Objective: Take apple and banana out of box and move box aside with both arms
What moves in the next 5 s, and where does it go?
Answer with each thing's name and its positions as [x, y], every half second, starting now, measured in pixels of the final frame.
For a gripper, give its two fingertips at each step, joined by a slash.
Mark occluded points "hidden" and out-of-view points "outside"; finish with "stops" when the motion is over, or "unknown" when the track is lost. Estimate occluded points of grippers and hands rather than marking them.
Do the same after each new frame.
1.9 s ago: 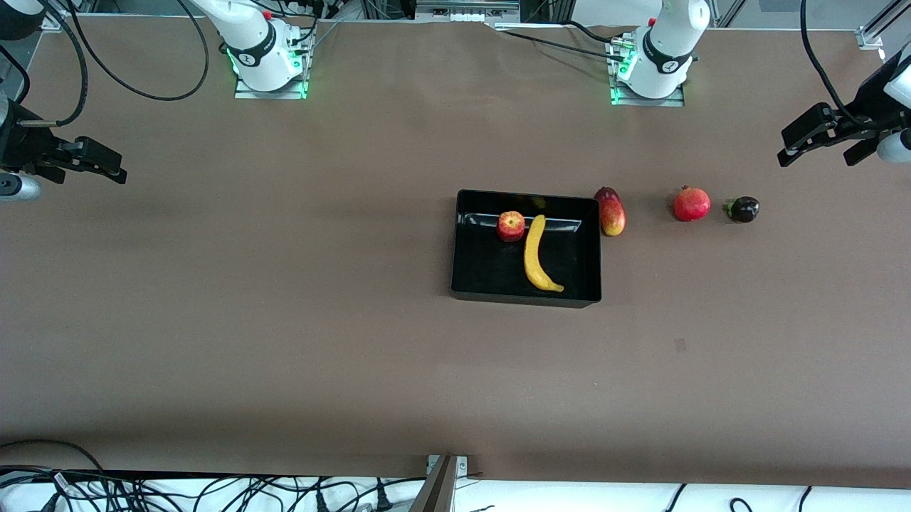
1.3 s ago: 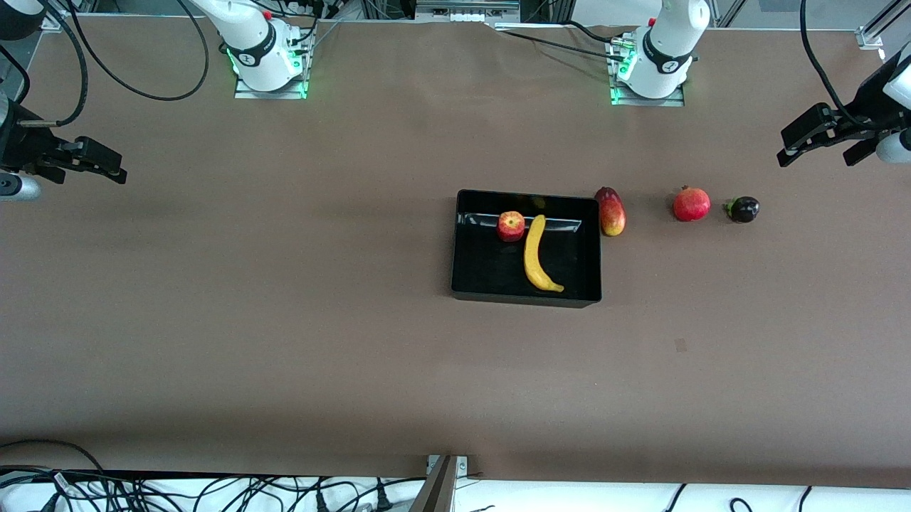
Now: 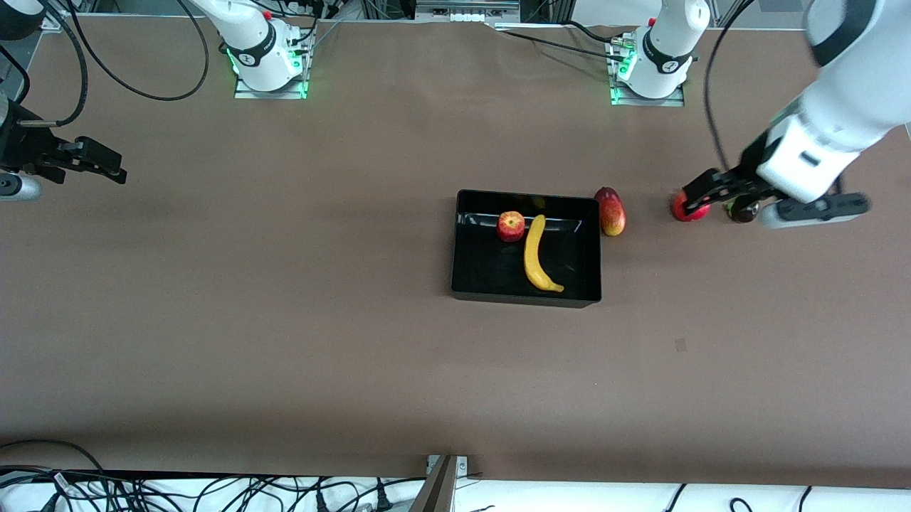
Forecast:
small red-yellow apple: [511, 226] [511, 226] [511, 226] [511, 226] hidden hidden hidden hidden [617, 277] [644, 304] [672, 331]
robot's left gripper: [688, 211]/[737, 206] [595, 235]/[640, 222] [536, 250]/[575, 237] [501, 236]/[538, 227] [493, 226]/[528, 217] [499, 224]/[522, 218] [500, 227]/[522, 220] [532, 237]/[557, 229] [644, 272]/[672, 270] [678, 313]/[705, 314] [665, 323]/[689, 325]

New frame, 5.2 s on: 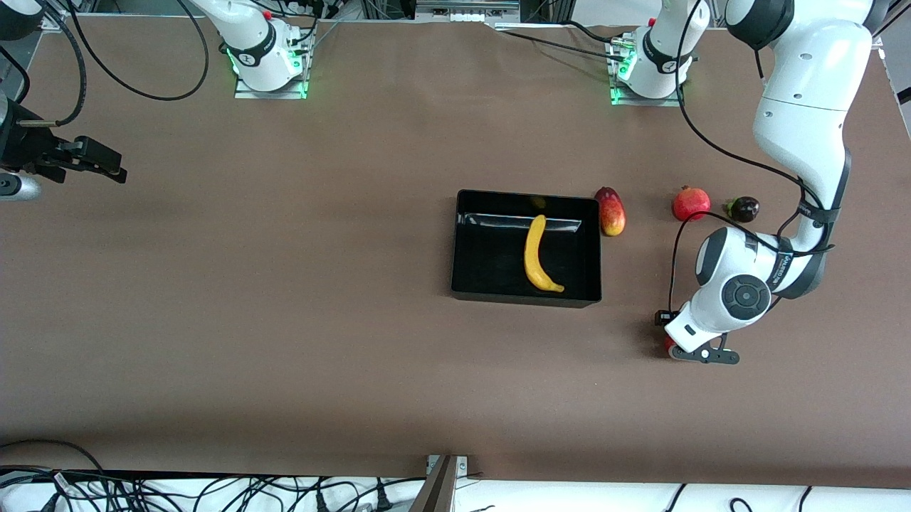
yellow banana: [538, 256] [538, 256] [538, 256] [538, 256] [538, 256] [538, 256] [538, 255] [541, 251] [574, 244] [667, 255] [730, 282]
robot's left gripper: [671, 324]/[687, 325] [666, 314]/[703, 316] [580, 273]/[623, 269] [536, 249]/[575, 249] [525, 246]/[561, 244] [519, 253]/[554, 251] [525, 254]/[545, 253] [533, 252]/[546, 250] [552, 239]/[567, 236] [647, 250]/[663, 250] [732, 281]/[749, 283]

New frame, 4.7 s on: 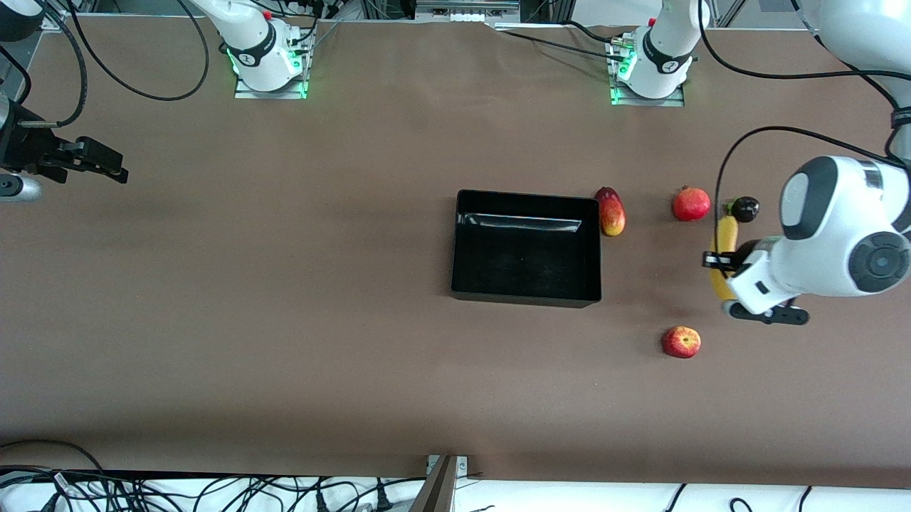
yellow banana: [729, 266] [731, 298] [733, 329] [735, 346] stops
black plastic box: [527, 247] [527, 247] [527, 247] [527, 247] [527, 247] [525, 250] [483, 265] [379, 274] [284, 262] [255, 250] [258, 247]
robot's left gripper: [704, 261]/[720, 263] [739, 303]/[755, 306] [727, 327]/[742, 331] [717, 337]/[732, 341] [716, 338]/[747, 346] [740, 321]/[786, 331] [759, 265]/[814, 272] [769, 201]/[828, 207] [773, 183]/[834, 190] [776, 178]/[836, 185] [770, 165]/[831, 171]
robot's right gripper: [67, 178]/[123, 178] [113, 189]/[167, 185] [263, 236]/[308, 231] [395, 266]/[435, 266] [442, 245]/[468, 245] [454, 244]/[456, 244] [418, 257]/[420, 257] [308, 269]/[310, 270] [189, 254]/[191, 254] [194, 242]/[195, 242] [175, 235]/[200, 234]

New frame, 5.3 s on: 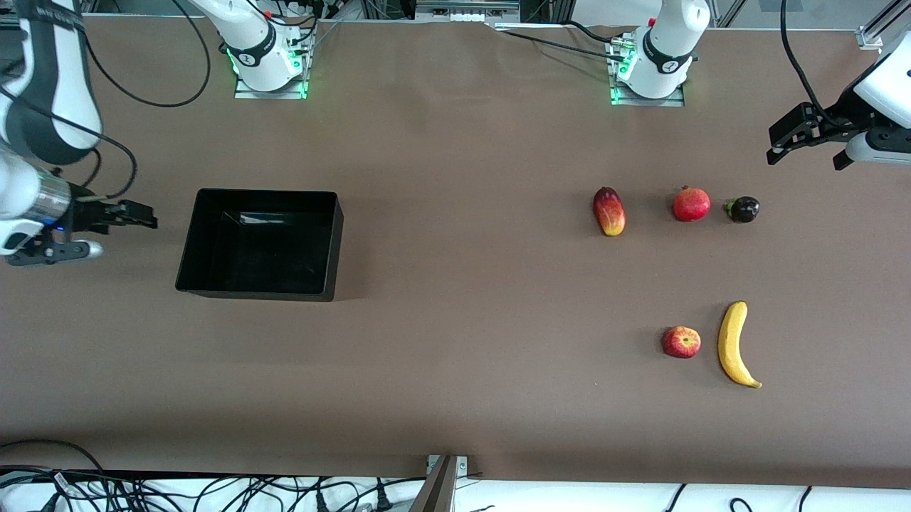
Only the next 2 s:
robot's right gripper: [109, 229]/[154, 224] [46, 217]/[102, 210] [26, 199]/[84, 197] [47, 176]/[105, 175] [49, 179]/[106, 178]

